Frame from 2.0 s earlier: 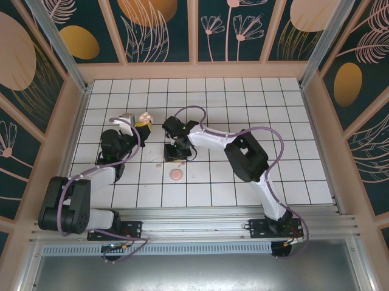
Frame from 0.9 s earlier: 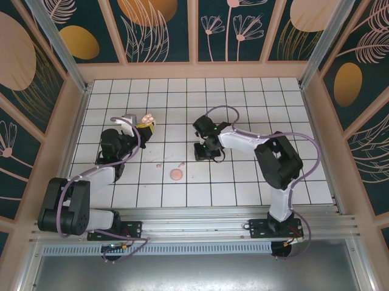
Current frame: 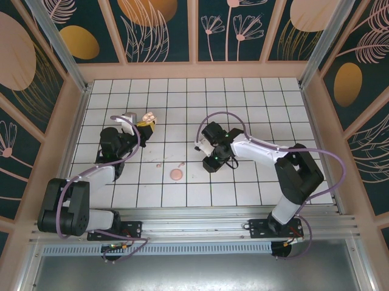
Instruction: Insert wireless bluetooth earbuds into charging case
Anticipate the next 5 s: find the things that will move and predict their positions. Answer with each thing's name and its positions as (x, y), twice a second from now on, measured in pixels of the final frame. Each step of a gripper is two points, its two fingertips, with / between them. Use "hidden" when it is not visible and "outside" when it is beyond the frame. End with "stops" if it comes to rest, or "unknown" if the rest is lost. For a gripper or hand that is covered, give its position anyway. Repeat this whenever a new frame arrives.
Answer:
robot's right gripper: (207, 168)/(209, 166) (212, 173)/(214, 170) (214, 177)/(219, 172) (203, 165)/(209, 161) (203, 172)/(209, 169) (204, 175)/(209, 172) (204, 177)/(209, 174) (210, 172)/(217, 173) (210, 177)/(218, 180) (211, 176)/(218, 179) (207, 166)/(214, 169)

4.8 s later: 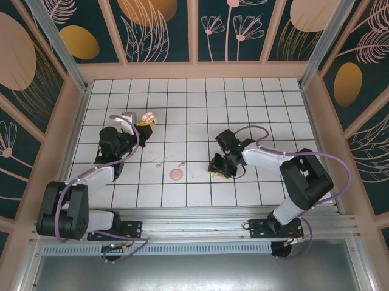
pale pink oval charging case: (148, 117) (148, 117) (148, 117) (148, 118) (148, 118) (148, 118) (149, 118) (160, 120) (184, 126) (194, 126) (195, 124)
pale pink earbud: (215, 175) (215, 175) hidden (215, 175) (215, 175) (215, 175) (215, 175) (215, 172) hidden hidden (198, 124)
robot's left gripper: (149, 121)/(151, 122) (148, 121)/(151, 122) (148, 121)/(151, 122) (149, 122)/(151, 122) (149, 122)/(151, 122) (149, 122)/(151, 122) (149, 121)/(151, 122) (160, 123)/(163, 124) (183, 130)/(185, 132) (194, 130)/(196, 133) (195, 127)/(197, 130)
robot's right gripper: (210, 172)/(217, 174) (207, 161)/(214, 164) (212, 175)/(219, 178) (210, 173)/(216, 175) (210, 170)/(216, 172) (210, 171)/(216, 172) (211, 172)/(215, 173) (211, 156)/(214, 157) (211, 128)/(215, 128) (204, 122)/(207, 121) (196, 124)/(199, 122)

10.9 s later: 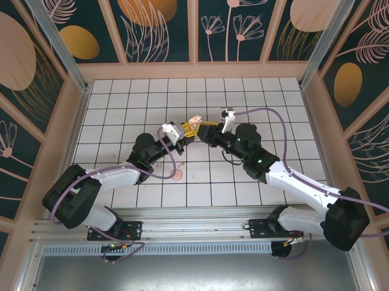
pale pink oval charging case: (195, 122) (195, 122) (194, 122) (195, 123) (195, 123) (195, 123) (198, 127) (201, 135) (202, 138) stops
pale pink earbud: (193, 126) (193, 126) (193, 126) (193, 127) (194, 127) (194, 127) (197, 130) (200, 138) (200, 141) (199, 142) hidden
robot's left gripper: (194, 125)/(196, 128) (194, 125)/(196, 128) (194, 125)/(196, 128) (194, 126)/(197, 128) (195, 125)/(197, 128) (195, 125)/(197, 128) (197, 128)/(199, 132) (199, 138)/(201, 142) stops
robot's right gripper: (197, 126)/(203, 124) (197, 117)/(200, 116) (194, 122)/(195, 121) (194, 123)/(196, 122) (196, 123)/(199, 122) (194, 126)/(196, 125) (203, 122)/(209, 119) (209, 144)/(216, 125) (207, 150)/(209, 129) (204, 150)/(203, 133) (207, 155)/(207, 142)

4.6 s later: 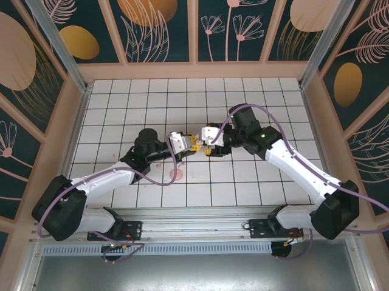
pale pink oval charging case: (201, 139) (202, 140) (209, 131) (216, 123) (218, 126) (221, 130) (222, 132) stops
robot's left gripper: (199, 140)/(200, 143) (200, 138)/(201, 141) (205, 132)/(207, 135) (215, 122)/(218, 122) (220, 129)/(222, 128) (223, 130)/(226, 129) (223, 132)/(227, 131) (219, 135)/(225, 132) (213, 131)/(220, 130) (189, 137)/(199, 136) (178, 165)/(189, 166)
robot's right gripper: (204, 150)/(203, 134) (208, 156)/(209, 142) (225, 126)/(232, 121) (242, 118)/(250, 120) (247, 122)/(253, 125) (246, 123)/(252, 127) (245, 123)/(252, 127) (246, 122)/(253, 126) (246, 123)/(253, 127) (243, 124)/(249, 128) (239, 123)/(246, 127)

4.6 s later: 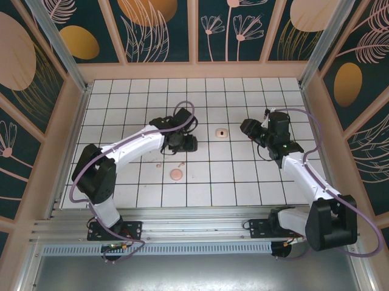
round pink charging case: (176, 175) (176, 175) (176, 175) (175, 176) (174, 175) hidden hidden hidden hidden hidden (204, 149)
robot's left gripper: (184, 146)/(194, 146) (177, 166)/(188, 167) (172, 169)/(183, 170) (170, 172)/(181, 174) (170, 176)/(180, 178) (184, 159)/(193, 162) (195, 152)/(199, 161) (198, 149)/(200, 159) (200, 147)/(202, 158) stops
robot's right gripper: (242, 124)/(248, 128) (239, 122)/(246, 126) (238, 122)/(245, 126) (237, 121)/(244, 125) (237, 121)/(244, 125) (237, 120)/(243, 123) (226, 134)/(231, 134) (214, 155)/(217, 155) (205, 158)/(208, 158) (202, 156)/(205, 156) (202, 155)/(204, 155)

